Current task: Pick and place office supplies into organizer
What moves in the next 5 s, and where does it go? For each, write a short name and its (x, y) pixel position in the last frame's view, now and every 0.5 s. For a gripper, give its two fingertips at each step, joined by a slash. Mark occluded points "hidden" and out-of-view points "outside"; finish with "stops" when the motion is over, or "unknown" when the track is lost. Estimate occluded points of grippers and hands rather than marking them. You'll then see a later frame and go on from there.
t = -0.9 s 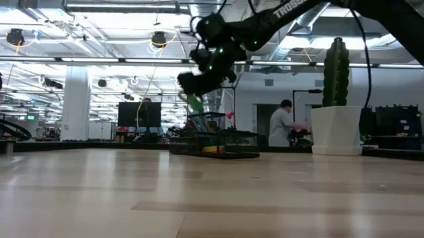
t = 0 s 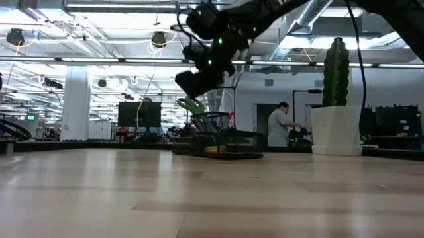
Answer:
robot's left gripper: outside outside (60, 29)/(60, 29) (101, 45)/(101, 45) (117, 42)/(117, 42) (118, 62)/(118, 62) (117, 77)/(117, 77) stops
robot's right gripper: (193, 99)/(200, 96) (219, 14)/(224, 13) outside/(292, 3) (316, 47)/(317, 52) (339, 44)/(336, 51) (346, 56)/(342, 63) stops

